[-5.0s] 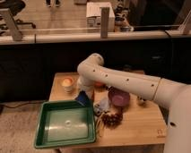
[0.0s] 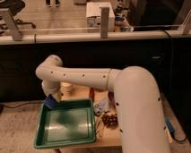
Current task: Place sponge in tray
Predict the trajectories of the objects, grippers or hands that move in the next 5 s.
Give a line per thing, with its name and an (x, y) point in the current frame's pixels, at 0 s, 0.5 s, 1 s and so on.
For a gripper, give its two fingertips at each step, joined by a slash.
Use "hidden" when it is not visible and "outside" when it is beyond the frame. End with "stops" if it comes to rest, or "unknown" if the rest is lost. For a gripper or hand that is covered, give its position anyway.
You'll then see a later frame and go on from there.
blue sponge: (53, 101) (49, 101) (46, 101) (45, 105) (50, 112) (55, 116) (56, 117) (61, 121) (64, 124) stops
robot's right gripper: (54, 99)/(50, 97) (50, 99)/(47, 97) (46, 99)/(44, 98) (44, 101)/(42, 100) (51, 109)/(49, 108) (59, 116)/(51, 112) (66, 118)/(48, 109) stops

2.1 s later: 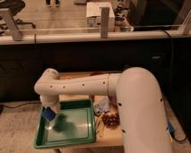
blue sponge: (51, 113) (56, 117) (56, 117) (64, 124) stops
robot's right gripper: (52, 111)/(50, 110) (61, 117)/(50, 111) (66, 118)/(48, 109) stops

